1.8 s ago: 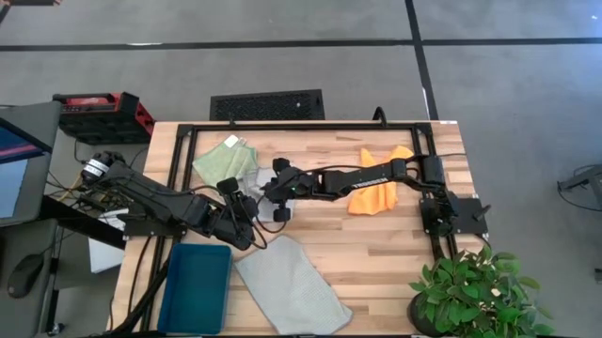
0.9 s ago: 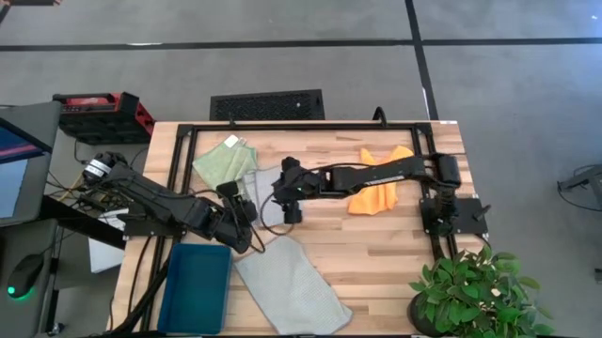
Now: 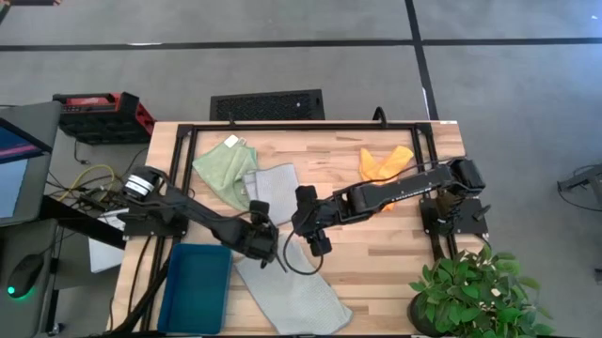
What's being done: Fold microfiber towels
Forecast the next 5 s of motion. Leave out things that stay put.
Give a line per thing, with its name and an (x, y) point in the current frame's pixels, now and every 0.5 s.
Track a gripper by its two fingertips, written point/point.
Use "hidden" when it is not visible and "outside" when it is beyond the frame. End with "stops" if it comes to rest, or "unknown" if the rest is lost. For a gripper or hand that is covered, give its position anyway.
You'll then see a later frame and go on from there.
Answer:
lavender-gray microfiber towel: (271, 194) (271, 194) (271, 195) (268, 202) (256, 216) (240, 235) (224, 253) (214, 270) (206, 285) (201, 292) (200, 294)
robot's left gripper: (269, 219)/(267, 229) (271, 205)/(271, 213) (271, 212)/(271, 213) (268, 211)/(268, 212) (245, 224)/(245, 224) (226, 241)/(226, 241) (211, 257)/(211, 258) (203, 291)/(203, 292) (190, 306)/(191, 306) (188, 310)/(188, 311) (187, 307)/(189, 313)
robot's right gripper: (297, 234)/(293, 217) (297, 233)/(293, 217) (297, 233)/(293, 217) (299, 231)/(295, 214) (309, 227)/(305, 211) (309, 224)/(305, 207) (310, 224)/(306, 207) (309, 222)/(306, 205) (311, 229)/(307, 211) stops

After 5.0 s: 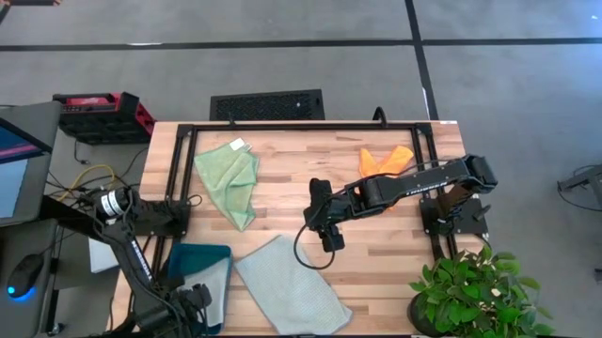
robot's left gripper: (187, 307)/(189, 313) (177, 314)/(180, 325) (195, 272)/(198, 282) (191, 274)/(193, 284) (185, 263)/(187, 272) (183, 254)/(186, 261) (210, 262)/(214, 271) (229, 228)/(232, 236) (233, 210)/(232, 218) (237, 208)/(236, 216) (239, 206)/(238, 213)
robot's right gripper: (310, 230)/(307, 212) (311, 229)/(307, 212) (310, 229)/(307, 212) (310, 229)/(307, 212) (310, 229)/(307, 212) (310, 229)/(307, 212) (324, 219)/(323, 202) (329, 207)/(330, 190) (334, 208)/(333, 191) stops

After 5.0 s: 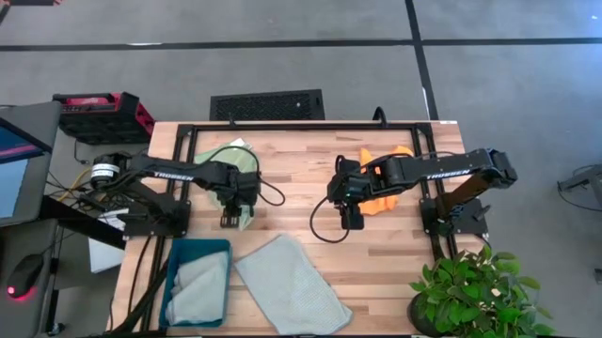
green microfiber towel: (229, 181) (229, 181) (229, 181) (229, 181) (229, 181) (230, 181) (232, 180) (237, 179) stops
robot's left gripper: (239, 206)/(238, 213) (239, 209)/(239, 216) (241, 211)/(240, 218) (236, 214)/(236, 221) (235, 218)/(235, 218) (244, 202)/(244, 202) (238, 201)/(238, 201) stops
robot's right gripper: (335, 208)/(335, 191) (336, 205)/(334, 188) (335, 203)/(335, 186) (335, 203)/(335, 187) (333, 203)/(333, 186) (323, 204)/(322, 187) (279, 210)/(276, 193) (258, 208)/(258, 192) (258, 194)/(261, 179) (259, 198)/(261, 183) (263, 194)/(266, 180)

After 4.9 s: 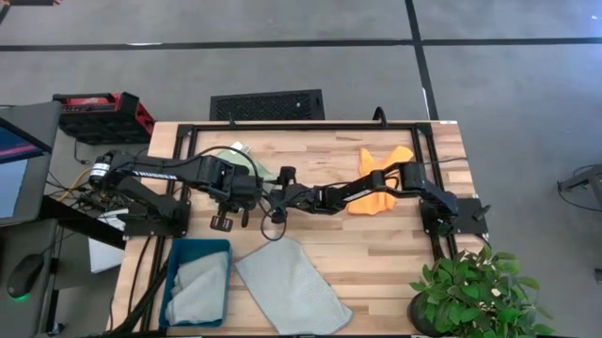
green microfiber towel: (241, 178) (240, 183) (239, 188) (241, 191) (247, 193) (263, 192) (284, 179) (286, 178) (293, 174) (307, 169) (318, 169)
robot's left gripper: (238, 206)/(238, 206) (238, 205)/(238, 205) (245, 208)/(245, 208) (238, 211)/(238, 211) (233, 214)/(233, 214) (233, 211)/(233, 211) (251, 182)/(251, 182) (254, 182)/(254, 189) (257, 210)/(256, 218) (286, 211)/(283, 219) (286, 194)/(284, 202)
robot's right gripper: (263, 194)/(265, 180) (258, 206)/(261, 191) (261, 196)/(265, 182) (264, 194)/(268, 182) (270, 188)/(270, 187) (295, 173)/(296, 173) (310, 154)/(310, 153) (313, 147)/(313, 147) (315, 143)/(315, 142) (315, 143)/(315, 143) (320, 161)/(320, 160)

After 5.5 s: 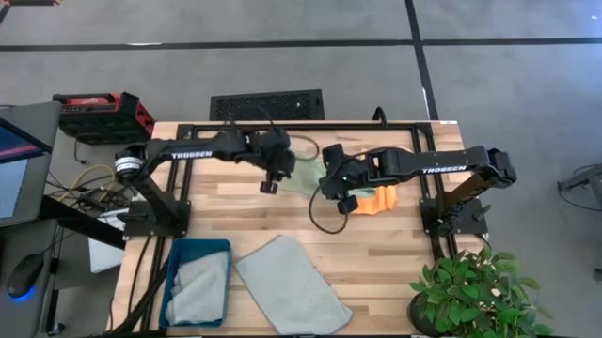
green microfiber towel: (320, 173) (319, 175) (319, 176) (319, 176) (319, 177) (319, 177) (318, 177) (311, 167) (294, 136) (297, 160) (298, 181)
robot's left gripper: (290, 168)/(288, 175) (301, 157)/(299, 165) (307, 158)/(304, 165) (296, 169)/(293, 175) (289, 174)/(286, 180) (282, 169)/(280, 175) (281, 169)/(281, 169) (269, 145)/(269, 145) (253, 98)/(253, 98) (257, 129)/(257, 129) (248, 168)/(248, 168)
robot's right gripper: (321, 180)/(321, 180) (322, 181)/(322, 181) (322, 182)/(322, 182) (322, 182)/(322, 182) (322, 182)/(322, 181) (323, 182)/(322, 181) (326, 179)/(326, 178) (340, 153)/(340, 153) (339, 100)/(339, 99) (341, 124)/(341, 124) (332, 168)/(332, 168)

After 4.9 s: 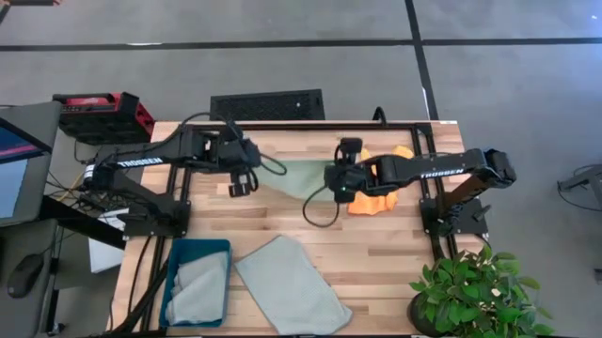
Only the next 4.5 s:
green microfiber towel: (299, 178) (294, 191) (289, 204) (285, 215) (285, 213) (285, 208) (285, 207) (286, 205) (288, 200) (289, 197)
robot's left gripper: (250, 162)/(250, 162) (244, 195)/(244, 195) (241, 227)/(241, 227) (240, 253)/(240, 253) (241, 240)/(241, 240) (244, 212)/(244, 212) (246, 198)/(246, 198) (250, 188)/(250, 188) (248, 176)/(250, 183) (254, 189)/(254, 198)
robot's right gripper: (334, 162)/(334, 161) (330, 188)/(330, 187) (325, 217)/(325, 217) (326, 236)/(326, 236) (325, 224)/(325, 224) (326, 202)/(326, 202) (328, 193)/(328, 192) (329, 189)/(329, 187) (329, 185)/(331, 177) (324, 184)/(329, 170)

